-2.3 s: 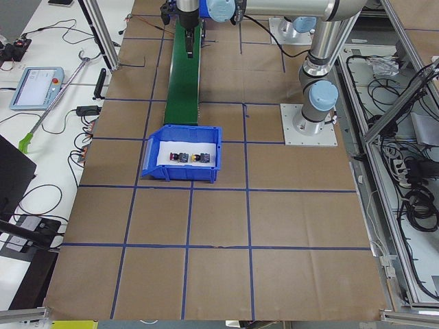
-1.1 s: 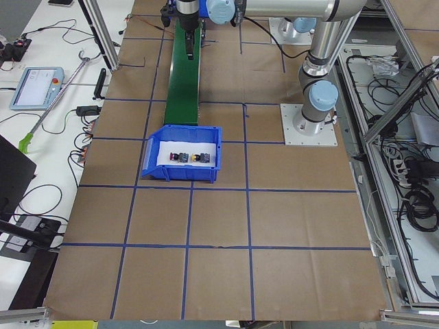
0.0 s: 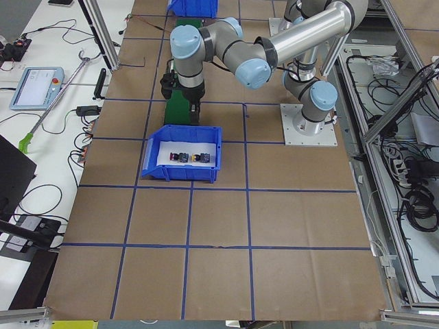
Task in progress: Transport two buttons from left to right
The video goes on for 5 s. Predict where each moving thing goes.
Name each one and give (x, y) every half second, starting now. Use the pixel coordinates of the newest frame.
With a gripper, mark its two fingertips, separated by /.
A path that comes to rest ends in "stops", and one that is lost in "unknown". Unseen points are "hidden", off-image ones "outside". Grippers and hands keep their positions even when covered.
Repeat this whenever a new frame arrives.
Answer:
yellow push button: (200, 158) (200, 158) (200, 158) (200, 158) (200, 158) (200, 158) (200, 158) (197, 153) (193, 148) (186, 127) (176, 99)
robot's left gripper: (196, 123)/(197, 104) (204, 140)/(205, 120) (204, 147)/(205, 128) (206, 156)/(207, 139) (205, 160)/(206, 143) (202, 166)/(203, 149) (202, 166)/(203, 150) (202, 162)/(202, 155) (196, 157)/(196, 149) (187, 140)/(188, 131) (173, 107)/(174, 100)

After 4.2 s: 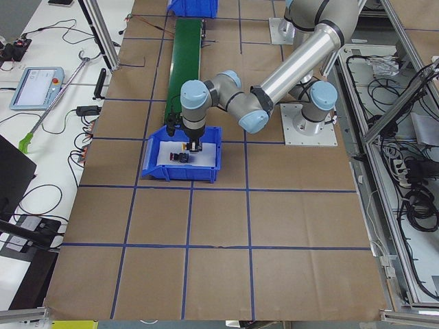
yellow push button: (192, 147) (183, 118) (174, 90) (173, 88) (175, 97) (177, 103) (178, 101) (179, 98) (179, 95) (180, 92) (180, 89)
robot's left gripper: (194, 153)/(195, 144) (182, 132)/(183, 124) (172, 95)/(174, 88) (177, 90)/(177, 83) (178, 104)/(179, 98) (180, 108)/(181, 101) (176, 104)/(178, 90) (172, 86)/(174, 71) (166, 85)/(169, 69) (164, 119)/(168, 101) (168, 141)/(172, 121)

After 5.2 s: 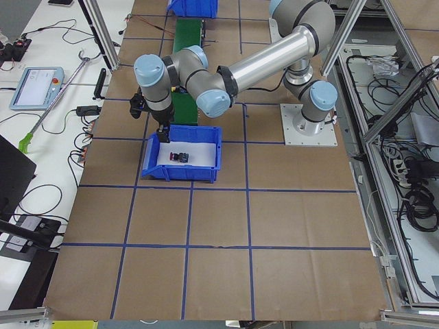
yellow push button: (180, 88) (180, 85) (180, 82) (180, 79) (181, 76) hidden hidden hidden hidden (182, 61) (182, 59)
red push button: (179, 158) (179, 158) (179, 158) (179, 158) (180, 156) (179, 148) (178, 140) (177, 124) (176, 106) (176, 89) (179, 88)
robot's left gripper: (167, 142)/(171, 122) (163, 150)/(168, 132) (167, 158)/(171, 140) (175, 163)/(178, 146) (176, 162)/(179, 150) (174, 160)/(175, 153) (175, 148)/(175, 140) (175, 136)/(175, 128) (172, 119)/(172, 111) (174, 94)/(174, 87) (178, 93)/(178, 87)

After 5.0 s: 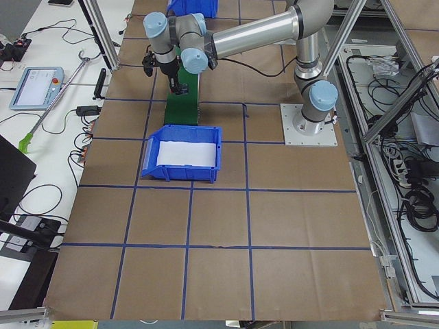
yellow push button: (182, 59) hidden hidden hidden (183, 48) (184, 45) (184, 43) (184, 40) (184, 37) (185, 35) (185, 33)
red push button: (179, 88) (180, 97) (181, 105) (181, 103) (181, 101) (181, 98) (182, 95) (182, 91) (182, 88) (182, 85) (183, 82)
robot's left gripper: (178, 94)/(178, 87) (179, 106)/(179, 99) (179, 110)/(179, 104) (174, 108)/(173, 95) (173, 92)/(172, 77) (177, 69)/(178, 54) (189, 65)/(190, 51) (195, 66)/(196, 52) stops
robot's right gripper: outside outside outside outside outside outside outside outside (204, 3)/outside (189, 15)/(191, 6) (185, 26)/(187, 17)

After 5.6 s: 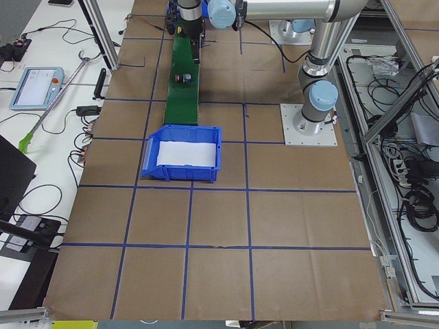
red push button: (183, 78) (183, 75) (184, 72) (184, 70) (184, 67) (185, 65) (185, 62) (185, 59) (185, 56) (185, 54) (185, 51)
robot's right gripper: (187, 34)/(189, 25) (187, 33)/(188, 27) (186, 12)/(187, 8) outside outside outside (205, 4)/(205, 1) (205, 3)/outside outside outside outside

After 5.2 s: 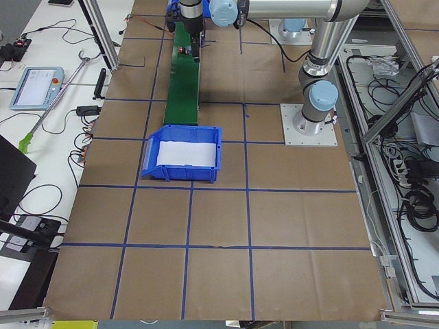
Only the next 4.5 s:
red push button: (185, 50) (186, 48) (186, 45) (186, 42) (186, 39) (187, 37) (187, 34) (187, 31) hidden hidden
robot's right gripper: outside outside (196, 0)/outside (195, 7)/outside (193, 15)/(195, 7) (190, 24)/(192, 16) (188, 32)/(190, 24) (188, 36)/(190, 28) (187, 28)/(188, 24) outside

